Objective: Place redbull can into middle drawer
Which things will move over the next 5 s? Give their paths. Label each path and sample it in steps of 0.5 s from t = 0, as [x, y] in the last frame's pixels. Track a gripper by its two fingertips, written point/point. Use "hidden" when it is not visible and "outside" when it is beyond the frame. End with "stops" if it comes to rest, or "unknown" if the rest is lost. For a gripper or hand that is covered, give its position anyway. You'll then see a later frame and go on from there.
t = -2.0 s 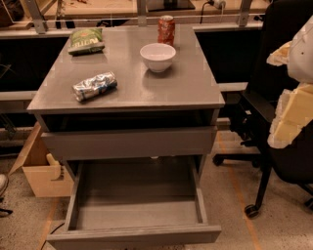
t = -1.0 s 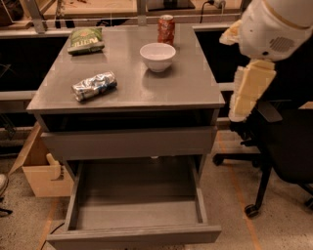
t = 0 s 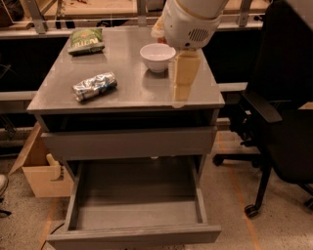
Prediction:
robot gripper with yellow fingers: [178, 105]/[153, 34] [163, 103]/[139, 39] [146, 97]/[121, 42] [133, 94]/[107, 45] [122, 92]/[97, 48] [114, 93]/[87, 52] [110, 97]/[81, 59] [107, 100]/[77, 64] [104, 103]/[79, 70] [100, 98]/[86, 80] [101, 92]/[89, 77]

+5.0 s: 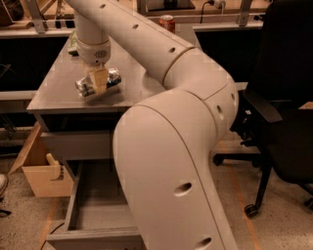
silver and blue Red Bull can: [98, 82] [114, 82] [135, 94] [144, 109] [146, 127] [143, 158] [142, 176] [140, 175] [137, 173] [137, 184] [136, 194]
robot gripper with yellow fingers: [101, 92]/[89, 77] [114, 93]/[106, 77] [134, 106]/[129, 88] [142, 121]/[138, 102] [143, 138]/[140, 120] [139, 170]/[138, 151] [137, 187]/[138, 169] [135, 186]/[136, 168] [133, 185]/[134, 166] [133, 195]/[134, 177] [133, 205]/[134, 187]

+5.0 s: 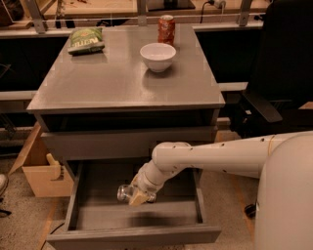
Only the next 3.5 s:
silver and blue Red Bull can: [136, 194] [137, 196] [137, 198] [138, 199] [138, 199] [137, 201] [134, 205] [134, 205]
robot gripper with yellow fingers: [133, 205]/[134, 187] [133, 206]/[134, 189] [133, 208]/[135, 191] [134, 210]/[135, 193] [133, 210]/[135, 193] [134, 213]/[135, 189] [135, 224]/[136, 179] [139, 223]/[141, 178]

